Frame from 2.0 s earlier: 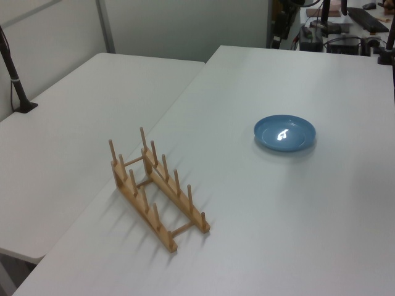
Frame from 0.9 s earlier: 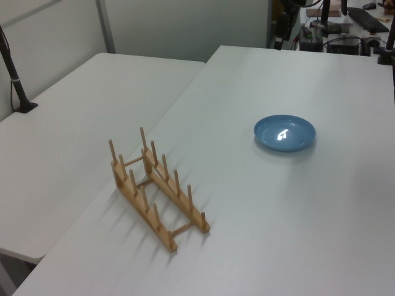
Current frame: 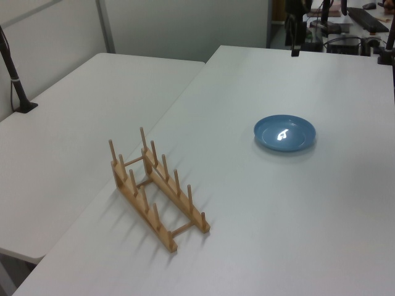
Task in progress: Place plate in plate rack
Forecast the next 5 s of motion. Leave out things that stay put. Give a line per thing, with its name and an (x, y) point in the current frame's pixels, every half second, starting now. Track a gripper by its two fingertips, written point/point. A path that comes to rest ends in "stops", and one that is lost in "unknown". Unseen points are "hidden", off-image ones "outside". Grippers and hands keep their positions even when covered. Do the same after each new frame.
blue plate: (285, 133) (285, 133) (285, 133) (285, 133) (285, 133) (282, 133) (269, 126) (252, 108) (227, 87) (200, 80) (173, 80)
gripper: (288, 46)/(294, 56) (288, 64)/(293, 74) (283, 90)/(287, 102) (279, 104)/(279, 115) (278, 111)/(278, 120) (278, 116)/(278, 120) (276, 116)/(276, 117) (258, 90)/(258, 90) (235, 63)/(235, 64) (216, 54)/(215, 55) (193, 51)/(192, 52)

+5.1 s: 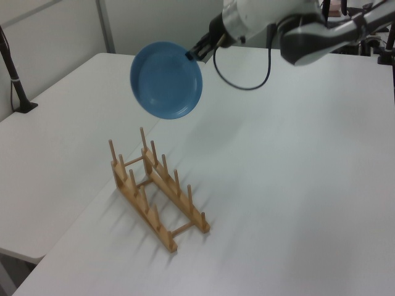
blue plate: (166, 80) (153, 86) (143, 94) (141, 112) (140, 118) (137, 121) (136, 130) (138, 141) (140, 151) stops
gripper: (189, 55)/(188, 56) (175, 61)/(174, 62) (167, 64)/(166, 65) (162, 80)/(161, 81) (160, 85)/(159, 87) (158, 88)/(157, 90) (157, 94)/(156, 96) (158, 104)/(156, 109) (162, 95)/(154, 114) (167, 78)/(151, 103) (179, 64)/(159, 84)

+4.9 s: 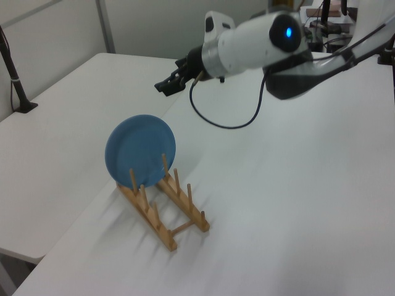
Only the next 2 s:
gripper: (177, 65)/(158, 86) (211, 53)/(186, 63) (251, 50)/(225, 56) (302, 20)/(287, 29) (299, 17)/(287, 24)

